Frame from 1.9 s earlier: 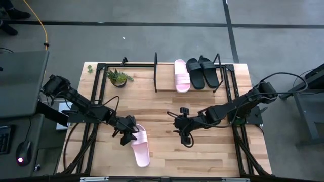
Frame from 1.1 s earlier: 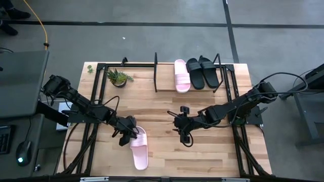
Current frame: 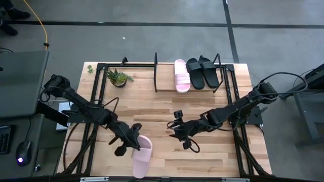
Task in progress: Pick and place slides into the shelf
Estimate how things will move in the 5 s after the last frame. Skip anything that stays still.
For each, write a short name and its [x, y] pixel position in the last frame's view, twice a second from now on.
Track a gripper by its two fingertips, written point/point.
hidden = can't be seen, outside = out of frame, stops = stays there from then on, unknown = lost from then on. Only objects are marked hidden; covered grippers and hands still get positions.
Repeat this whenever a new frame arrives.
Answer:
pink slide sandal: [142, 156] [142, 157] [147, 148] [151, 136] [151, 122] [147, 113] [146, 108] [149, 107] [158, 108] [161, 108] [162, 110]
robot's left gripper: [140, 149]/[140, 149] [140, 153]/[140, 153] [144, 147]/[144, 147] [148, 137]/[148, 137] [149, 123]/[149, 123] [145, 115]/[145, 115] [139, 109]/[139, 109] [143, 109]/[143, 109] [152, 111]/[152, 111] [155, 115]/[155, 115] [157, 118]/[157, 118]
robot's right gripper: [169, 135]/[167, 129] [167, 140]/[165, 133] [166, 141]/[164, 135] [166, 132]/[165, 125] [167, 122]/[168, 116] [169, 117]/[171, 111] [168, 124]/[168, 118] [165, 120]/[166, 115] [161, 121]/[163, 114] [164, 113]/[168, 107] [167, 111]/[171, 106]

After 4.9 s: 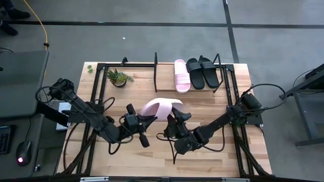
pink slide sandal: [161, 110] [162, 110] [161, 110] [159, 109] [158, 110] [161, 110] [164, 110] [167, 115] [161, 123] [162, 137] [175, 148]
robot's left gripper: [157, 117]/[157, 117] [158, 119]/[158, 119] [156, 117]/[156, 117] [148, 114]/[148, 114] [149, 115]/[149, 115] [148, 118]/[149, 119] [140, 118]/[145, 127] [136, 126]/[140, 133] [136, 124]/[138, 131] [135, 124]/[137, 131] [136, 127]/[136, 134]
robot's right gripper: [167, 111]/[171, 106] [167, 111]/[170, 108] [168, 112]/[168, 112] [169, 116]/[169, 116] [169, 116]/[169, 116] [170, 116]/[170, 116] [174, 120]/[174, 120] [177, 126]/[177, 126] [172, 136]/[172, 136] [176, 142]/[176, 142] [176, 146]/[176, 146]

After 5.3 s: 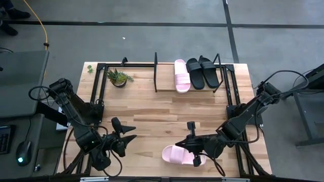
robot's left gripper: [136, 128]/[137, 135] [139, 139]/[138, 146] [150, 145]/[148, 151] [161, 145]/[158, 150] [167, 150]/[164, 156] [172, 156]/[169, 160] [174, 154]/[171, 158] [176, 153]/[173, 158] [176, 154]/[173, 159] [176, 153]/[174, 158] [176, 156]/[174, 159]
robot's right gripper: [176, 145]/[176, 145] [176, 139]/[176, 139] stops

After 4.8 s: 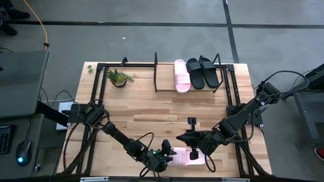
pink slide sandal: [184, 157] [185, 157] [184, 155] [183, 147] [179, 140] [177, 134] [175, 128] [174, 126] [174, 124] [174, 118] [175, 114]
robot's left gripper: [177, 153]/[174, 158] [175, 158]/[175, 158] [175, 153]/[175, 153] [173, 146]/[173, 146] [172, 142]/[172, 142] [168, 135]/[168, 135] [165, 130]/[165, 130] [165, 130]/[165, 130] [165, 128]/[165, 128] [166, 121]/[166, 121] [167, 118]/[167, 118]
robot's right gripper: [177, 138]/[177, 138] [177, 138]/[177, 138] [176, 137]/[176, 137] [175, 134]/[175, 134] [175, 133]/[175, 133] [179, 128]/[179, 128] [177, 136]/[177, 136] [175, 134]/[175, 134] [175, 123]/[175, 123] [169, 114]/[169, 114] [168, 104]/[168, 104]

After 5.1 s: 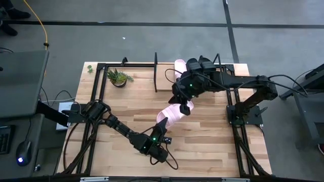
pink slide sandal: [175, 114] [175, 114] [175, 114] [175, 114] [175, 113] [175, 112] [174, 112] [173, 111] [171, 109] [171, 107] [174, 101]
robot's right gripper: [169, 104]/[169, 104] [169, 104]/[169, 102] [169, 103]/[169, 100] [174, 104]/[174, 99] [173, 105]/[175, 97] [174, 109]/[177, 102] [171, 113]/[173, 108] [169, 114]/[170, 110] [170, 113]/[170, 113] [170, 112]/[170, 112] [173, 104]/[173, 104]

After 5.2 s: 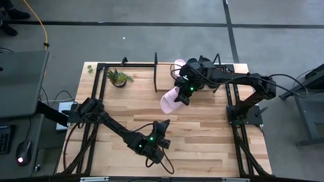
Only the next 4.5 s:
pink slide sandal: [175, 98] [175, 86] [173, 80] [171, 80] [170, 77] [169, 74] stops
robot's left gripper: [169, 120]/[169, 122] [169, 123]/[169, 127] [163, 123]/[162, 128] [160, 120]/[158, 125] [155, 118]/[154, 124] [153, 117]/[152, 123] [153, 117]/[151, 123] [152, 117]/[150, 123] stops
robot's right gripper: [174, 102]/[174, 102] [176, 86]/[176, 86] [176, 83]/[176, 83] [173, 82]/[173, 82] [172, 80]/[172, 80] [172, 81]/[172, 81] [170, 79]/[170, 79] stops

